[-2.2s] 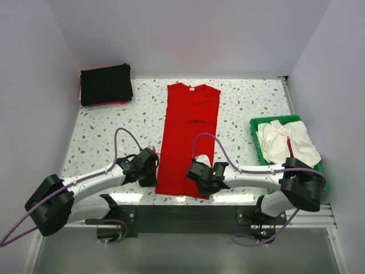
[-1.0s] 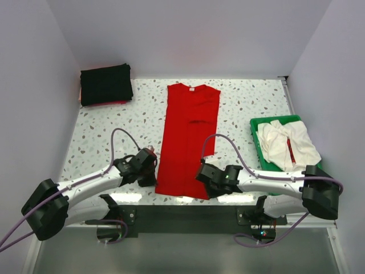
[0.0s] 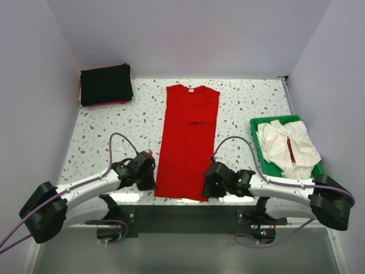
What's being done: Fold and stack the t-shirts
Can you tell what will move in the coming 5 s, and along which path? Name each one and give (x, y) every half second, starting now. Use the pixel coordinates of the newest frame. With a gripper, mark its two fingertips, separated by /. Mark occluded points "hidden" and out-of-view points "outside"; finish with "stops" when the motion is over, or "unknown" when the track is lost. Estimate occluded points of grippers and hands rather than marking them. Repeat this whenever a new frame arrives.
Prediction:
red t-shirt: (188, 142) (189, 143) (190, 129) (191, 123) (191, 121) (191, 121) (191, 121) (191, 121) (191, 121) (190, 121) (187, 121)
robot's left gripper: (156, 188)/(156, 188) (158, 186)/(158, 186) (169, 155)/(169, 155) (168, 129)/(168, 129) (166, 123)/(166, 123) (163, 118)/(165, 117) (174, 132)/(174, 132) (176, 119)/(179, 118) (172, 119)/(176, 118) (176, 117)/(177, 117) (172, 120)/(172, 120)
robot's right gripper: (202, 195)/(207, 195) (211, 193)/(212, 193) (213, 162)/(213, 162) (216, 135)/(217, 135) (213, 127)/(213, 127) (212, 122)/(220, 123) (205, 135)/(208, 135) (204, 120)/(207, 120) (205, 120)/(209, 121) (205, 118)/(209, 118) (210, 120)/(214, 120)

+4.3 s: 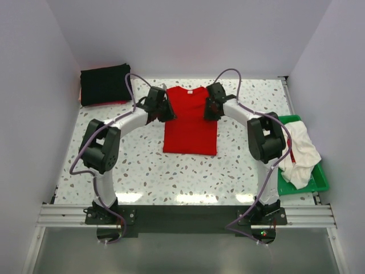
red t-shirt: (191, 121) (188, 121) (186, 122) (185, 122) (184, 123) (184, 123) (184, 123) (184, 123) (184, 123) (186, 131) (188, 144)
robot's left gripper: (175, 118)/(176, 118) (174, 120)/(174, 120) (168, 123)/(168, 123) (155, 115)/(159, 112) (152, 152)/(159, 148) (157, 155)/(163, 152) (158, 155)/(163, 153) (160, 155)/(163, 153) (162, 154)/(162, 154) (161, 160)/(161, 160) (160, 175)/(160, 175)
robot's right gripper: (205, 118)/(209, 119) (208, 119)/(212, 119) (210, 120)/(214, 121) (213, 125)/(219, 126) (208, 149)/(214, 150) (208, 153)/(214, 154) (209, 148)/(215, 149) (210, 153)/(215, 155) (210, 154)/(212, 154) (213, 159)/(213, 159) (220, 172)/(220, 172)

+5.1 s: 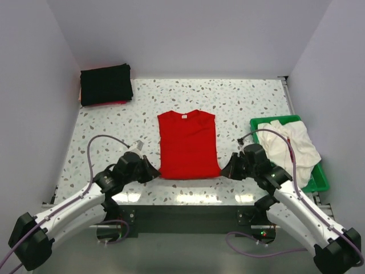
red t-shirt: (188, 146) (189, 136) (187, 132) (187, 124) (186, 122) (186, 122) (186, 122) (184, 121) (166, 108) (140, 89) (133, 81)
robot's left gripper: (160, 173)/(160, 173) (162, 149)/(162, 149) (160, 122)/(160, 122) (164, 102)/(164, 101) (150, 102)/(159, 97) (152, 116)/(163, 111) (159, 118)/(168, 115) (168, 118)/(168, 118) (152, 96)/(152, 96) (123, 76)/(123, 76) (118, 65)/(118, 65)
robot's right gripper: (221, 173)/(221, 173) (223, 150)/(223, 150) (217, 121)/(217, 121) (214, 103)/(215, 103) (219, 104)/(227, 107) (212, 124)/(222, 127) (209, 124)/(219, 127) (209, 124)/(219, 126) (201, 132)/(211, 134) (198, 143)/(209, 143) (199, 145)/(210, 145)

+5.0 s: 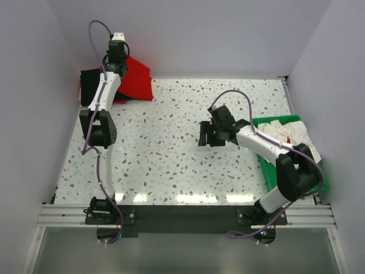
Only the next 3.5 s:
red t-shirt: (133, 81) (127, 72) (121, 64) (113, 70) (107, 79) stops
robot's left gripper: (117, 64)/(117, 64) (108, 55)/(108, 55) (105, 48)/(105, 48) (91, 55)/(92, 55) (70, 61)/(87, 55) (106, 80)/(123, 74) (143, 120)/(162, 119) (155, 130)/(174, 132)
robot's right gripper: (199, 145)/(210, 145) (200, 145)/(210, 145) (200, 145)/(211, 145) (200, 145)/(211, 145) (201, 144)/(212, 144) (203, 140)/(214, 140) (212, 135)/(224, 134) (219, 136)/(230, 136)

